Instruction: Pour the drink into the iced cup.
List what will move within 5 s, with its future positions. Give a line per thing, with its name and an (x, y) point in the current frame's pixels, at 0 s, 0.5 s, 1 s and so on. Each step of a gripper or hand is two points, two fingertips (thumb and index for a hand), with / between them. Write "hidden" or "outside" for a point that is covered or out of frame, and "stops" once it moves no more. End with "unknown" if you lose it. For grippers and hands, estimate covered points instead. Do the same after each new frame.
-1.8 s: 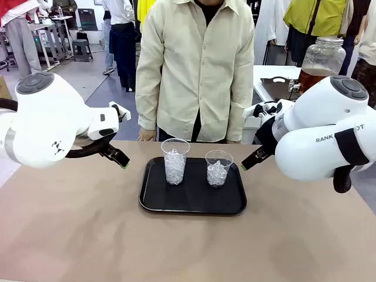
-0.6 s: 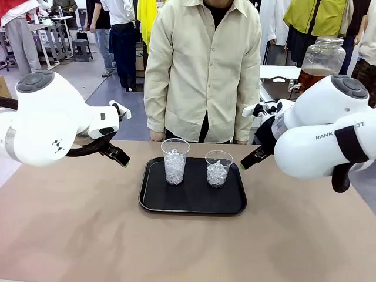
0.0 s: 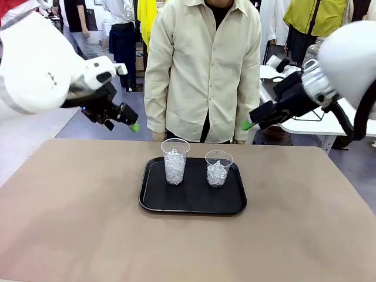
hand on the left: (165, 141)/(160, 146) (165, 141)/(160, 146) (165, 141)/(160, 146) (165, 141)/(160, 146) (166, 141)/(161, 146) (165, 141)/(160, 146) (159, 141)/(155, 147) (153, 143)/(149, 148) (150, 145)/(146, 150) outside outside
hand on the right: (236, 144)/(240, 149) (235, 144)/(239, 149) (234, 144)/(239, 149) (235, 144)/(239, 149) (235, 144)/(239, 149) (232, 144)/(237, 149) (228, 144)/(232, 149) (231, 142)/(236, 146) (245, 130)/(249, 133) (241, 108)/(246, 112) (230, 123)/(231, 135)
robot's left gripper: (136, 130)/(114, 128) (133, 119)/(112, 130) (133, 122)/(113, 133) (129, 115)/(111, 131) (123, 112)/(115, 134) (125, 120)/(121, 142) stops
robot's right gripper: (260, 129)/(241, 127) (258, 129)/(248, 113) (259, 135)/(250, 119) (256, 133)/(249, 111) (259, 131)/(258, 103) (257, 140)/(260, 111) stops

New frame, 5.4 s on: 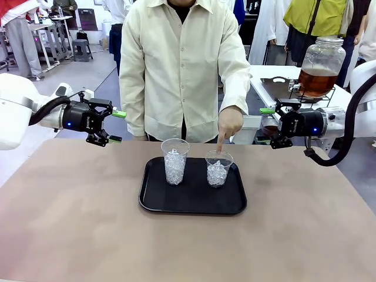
hand on the right: (222, 135)/(219, 153) (226, 135)/(225, 152) (224, 135)/(223, 152) (223, 134)/(222, 153) (222, 134)/(221, 153) (222, 134)/(222, 153) (221, 135)/(221, 154) (221, 136)/(221, 154) (219, 137)/(219, 154) (218, 137)/(218, 154) (228, 122)/(231, 129)
robot's right gripper: (257, 140)/(260, 112) (256, 139)/(260, 112) (257, 146)/(264, 132) (258, 149)/(265, 137) (257, 142)/(264, 139) (254, 148)/(259, 160) (251, 153)/(256, 166) (249, 153)/(254, 168) (240, 158)/(244, 173) (231, 161)/(234, 176) (227, 162)/(230, 177)

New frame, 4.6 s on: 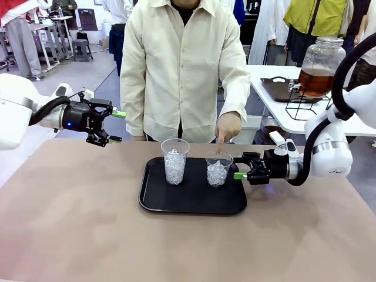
short clear plastic cup with ice: (218, 169) (218, 169) (218, 169) (218, 169) (219, 165) (221, 150) (224, 134) (225, 124) (226, 119) stops
hand on the left: (146, 143)/(142, 149) (147, 143)/(142, 149) (148, 143)/(143, 149) (149, 143)/(145, 149) (152, 143)/(147, 148) (157, 142)/(152, 148) (163, 142)/(158, 147) (163, 141)/(158, 146) stops
hand on the right: (218, 137)/(218, 155) (230, 119)/(234, 122) (228, 127)/(232, 131) (226, 136)/(230, 140) (225, 143)/(229, 148) (228, 144)/(232, 148) (232, 144)/(236, 148) (232, 144)/(237, 148) (231, 142)/(236, 146) (222, 91)/(212, 86) (237, 102)/(209, 105)
robot's right gripper: (230, 162)/(233, 176) (226, 162)/(229, 177) (221, 162)/(224, 177) (213, 163)/(216, 177) (211, 163)/(214, 176) (211, 163)/(213, 173) (216, 128)/(219, 136) (219, 110)/(222, 118) stops

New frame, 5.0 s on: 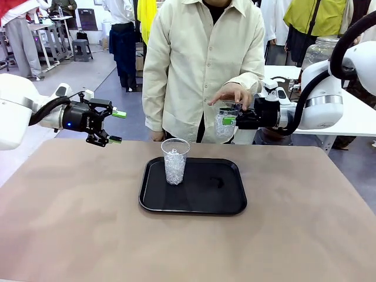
short clear plastic cup with ice: (226, 119) (226, 119) (226, 119) (224, 119) (223, 118) (222, 118) (222, 118) (220, 113) (217, 103) (246, 94) (266, 97)
hand on the left: (164, 139)/(160, 144) (164, 139)/(160, 144) (164, 139)/(160, 144) (163, 140)/(159, 145) (162, 140)/(158, 146) (162, 140)/(157, 145) (161, 141)/(156, 145) (181, 127)/(180, 132) (219, 104)/(224, 108) (253, 90)/(257, 95) (279, 77)/(282, 81)
hand on the right: (237, 102)/(209, 105) (237, 107)/(211, 106) (237, 111)/(212, 108) (235, 112)/(211, 108) (234, 111)/(210, 107) (233, 110)/(210, 107) (233, 111)/(210, 107) (233, 107)/(211, 101) (230, 99)/(211, 91) (257, 89)/(239, 84) (270, 92)/(266, 86)
robot's right gripper: (219, 112)/(222, 120) (219, 112)/(222, 120) (219, 112)/(222, 120) (221, 112)/(225, 121) (233, 120)/(237, 130) (246, 137)/(251, 149) (250, 142)/(256, 156) stops

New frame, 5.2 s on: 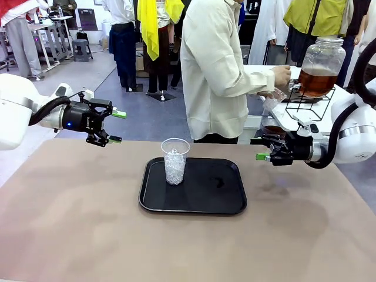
short clear plastic cup with ice: (274, 99) (280, 100) (284, 102) (284, 102) (284, 102) (284, 102) (284, 102) (284, 102) (284, 101) (281, 100) (271, 90)
hand on the left: (290, 70)/(291, 73) (293, 72)/(296, 74) (295, 78)/(300, 78) (299, 81)/(303, 81) (299, 81)/(303, 81) (299, 81)/(303, 81) (299, 82)/(303, 82) (298, 81)/(303, 81) (295, 80)/(300, 79) (293, 80)/(296, 78) (284, 92)/(284, 90)
hand on the right: (274, 97)/(276, 89) (278, 97)/(282, 90) (280, 99)/(286, 92) (280, 99)/(286, 92) (280, 99)/(286, 92) (280, 99)/(286, 92) (280, 99)/(286, 92) (280, 99)/(286, 92) (279, 98)/(286, 92) (278, 98)/(285, 92) outside

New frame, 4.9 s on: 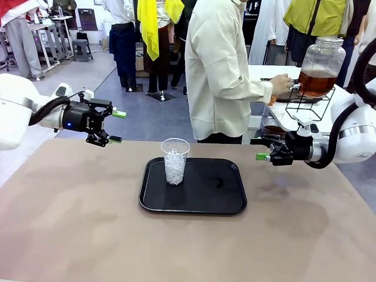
short clear plastic cup with ice: (272, 95) (269, 72) (280, 76) (284, 79) stops
hand on the left: (291, 83)/(293, 80) (257, 126)/(251, 133) (246, 133)/(241, 140) (241, 136)/(236, 143) (237, 141)/(233, 146) outside outside (182, 146)/(175, 152) (171, 136)/(168, 144) (166, 124)/(167, 136) (169, 121)/(174, 136)
hand on the right: outside (270, 70)/(273, 64) (280, 74)/(283, 69) (284, 78)/(287, 73) (263, 74)/(258, 70) outside outside (227, 127)/(230, 130) (230, 135)/(232, 139) (234, 141)/(237, 145) (238, 142)/(242, 146)

